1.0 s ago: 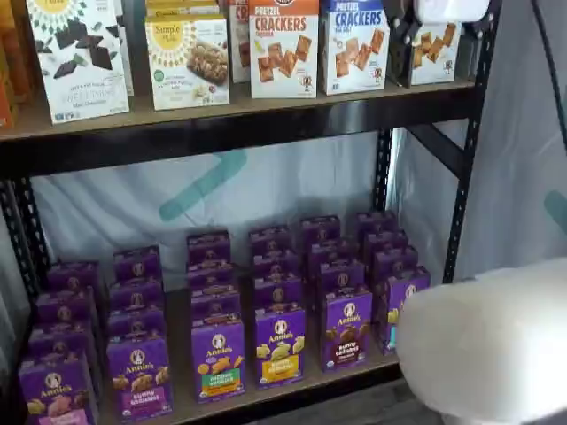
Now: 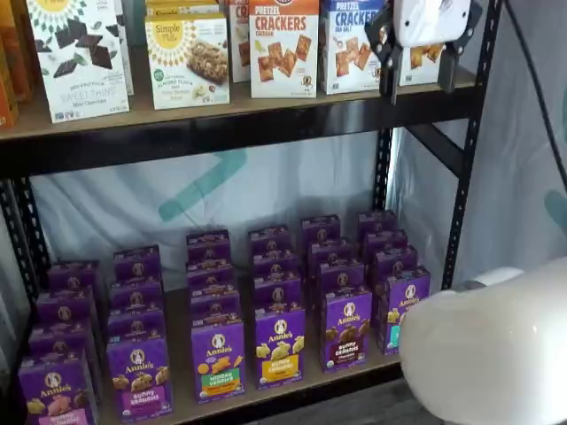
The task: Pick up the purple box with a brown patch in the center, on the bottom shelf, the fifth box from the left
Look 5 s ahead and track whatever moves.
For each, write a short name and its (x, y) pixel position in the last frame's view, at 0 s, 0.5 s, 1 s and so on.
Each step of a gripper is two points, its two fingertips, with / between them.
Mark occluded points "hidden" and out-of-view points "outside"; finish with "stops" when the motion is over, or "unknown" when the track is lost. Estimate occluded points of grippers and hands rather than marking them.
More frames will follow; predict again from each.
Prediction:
white gripper with black fingers: (391, 104)/(447, 92) (382, 144)/(437, 134) (373, 190)/(426, 179) (363, 241)/(413, 230) (358, 282)/(407, 274) (354, 302)/(401, 291) (352, 322)/(396, 311) (348, 332)/(391, 322) (344, 339)/(386, 327) (343, 345)/(382, 334) (349, 332)/(389, 322)

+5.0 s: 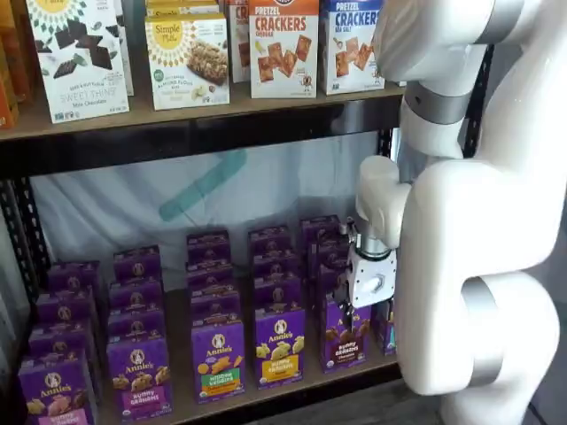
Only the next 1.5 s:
white gripper with black fingers: (349, 332)/(389, 322) (344, 325)/(382, 318) (335, 319)/(373, 312) (334, 312)/(370, 304)

